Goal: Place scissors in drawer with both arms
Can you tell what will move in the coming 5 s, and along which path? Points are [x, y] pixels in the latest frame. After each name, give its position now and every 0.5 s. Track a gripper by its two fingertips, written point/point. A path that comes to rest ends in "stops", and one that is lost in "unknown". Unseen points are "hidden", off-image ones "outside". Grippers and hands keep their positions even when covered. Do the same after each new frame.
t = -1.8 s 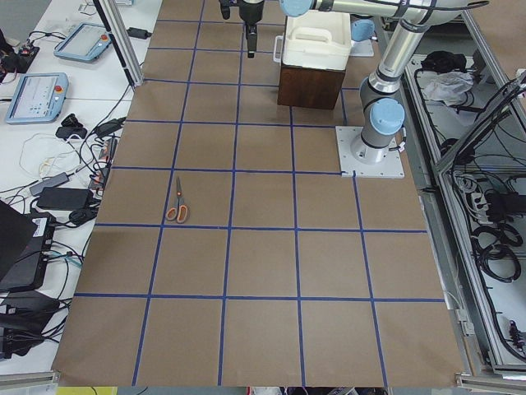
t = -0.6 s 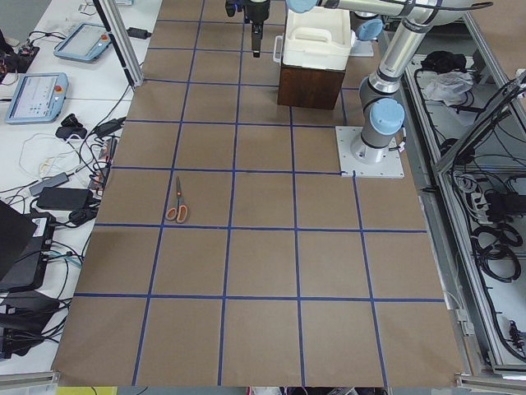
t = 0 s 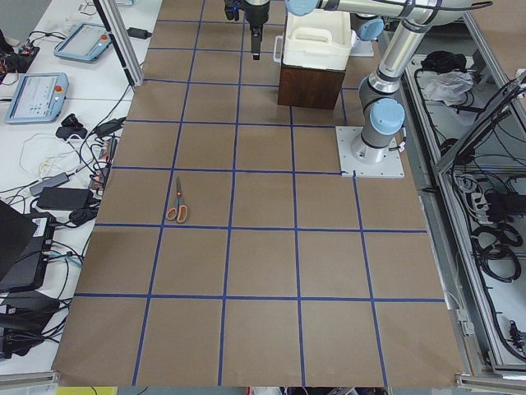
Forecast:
robot's left gripper: [256, 60]/[258, 42] [250, 86]/[252, 67] [242, 131]/[250, 110] [217, 179]/[235, 162] [187, 192]/[211, 182] [176, 191]/[200, 185] [166, 194]/[189, 191] [168, 198]/[191, 195] [171, 201]/[193, 199] [174, 202]/[191, 200] [177, 201]/[186, 201]
robot's right gripper: [251, 31]/[237, 22] [266, 33]/[249, 29] [271, 37]/[253, 37] [274, 38]/[255, 40] [276, 47]/[257, 49] [276, 52]/[257, 54] [276, 52]/[258, 55] [277, 53]/[258, 56] [273, 50]/[255, 52] [276, 45]/[258, 48] [280, 47]/[262, 50]

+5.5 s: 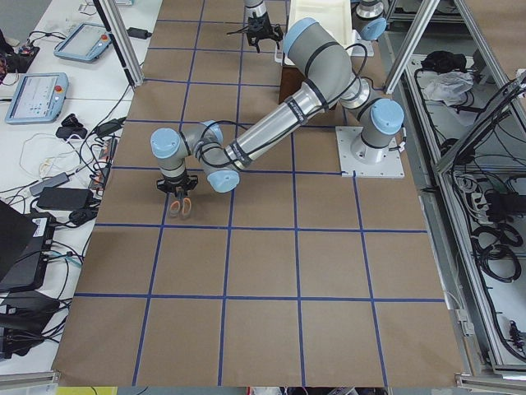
orange-handled scissors: [179, 197] [189, 178] [196, 157] [202, 136] [207, 116] [209, 113] [211, 109] [214, 101] [217, 97] [221, 93] [229, 88]
wooden drawer with white handle: [301, 54] [301, 54] [300, 54] [299, 54] [298, 54] [291, 54] [285, 54] [281, 54] [278, 54] [276, 54] [273, 54]
robot's left gripper: [178, 195]/[186, 193] [186, 178]/[194, 175] [189, 154]/[197, 151] [197, 129]/[206, 127] [205, 115]/[213, 114] [206, 113]/[214, 111] [207, 111]/[215, 109] [211, 100]/[220, 98] [214, 96]/[222, 94] [215, 94]/[224, 93] [225, 90]/[233, 87]
robot's right gripper: [279, 50]/[260, 53] [278, 52]/[260, 55] [277, 54]/[259, 56] [274, 54]/[256, 56] [270, 55]/[252, 57] [265, 53]/[247, 55] [261, 54]/[243, 56] [256, 55]/[238, 57] [254, 55]/[236, 56] [251, 53]/[232, 54] [249, 53]/[230, 55]

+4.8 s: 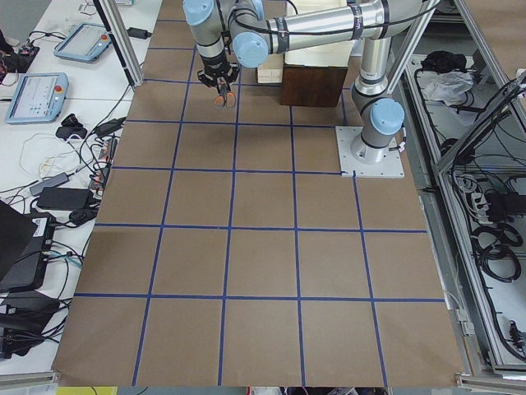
orange-handled scissors: [223, 91] [236, 83] [248, 76] [249, 74] [251, 72] [252, 69] [254, 63] [257, 53] [261, 45] [265, 38] [269, 33]
wooden drawer with white handle: [275, 54] [269, 54] [264, 54] stops
robot's left gripper: [221, 92]/[229, 90] [232, 85]/[240, 82] [246, 77]/[254, 73] [249, 75]/[257, 71] [249, 73]/[257, 70] [249, 72]/[257, 69] [251, 65]/[259, 62] [256, 54]/[264, 51] [260, 43]/[268, 40] [263, 35]/[271, 32] [268, 35]/[275, 32]
robot's right gripper: [250, 54]/[231, 55] [248, 53]/[229, 54] [246, 53]/[227, 53] [242, 53]/[223, 53] [238, 53]/[219, 52] [237, 52]/[218, 51] [233, 37]/[214, 35] [240, 4]/[220, 0] outside stops

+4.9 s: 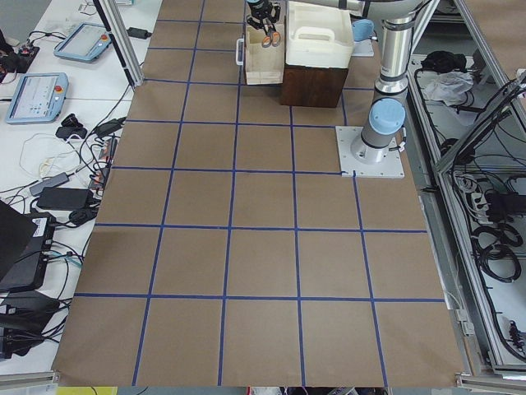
orange-handled scissors: [269, 32] [268, 39] [268, 44] [272, 46] [271, 54] stops
robot's left gripper: [267, 34]/[274, 31] [267, 42]/[274, 39] [268, 47]/[274, 44] [272, 48]/[279, 45] [272, 48]/[280, 44] [267, 48]/[285, 39] [262, 39]/[281, 30] [246, 35]/[266, 26] [229, 46]/[247, 33] [222, 54]/[230, 38] [244, 58]/[245, 43]

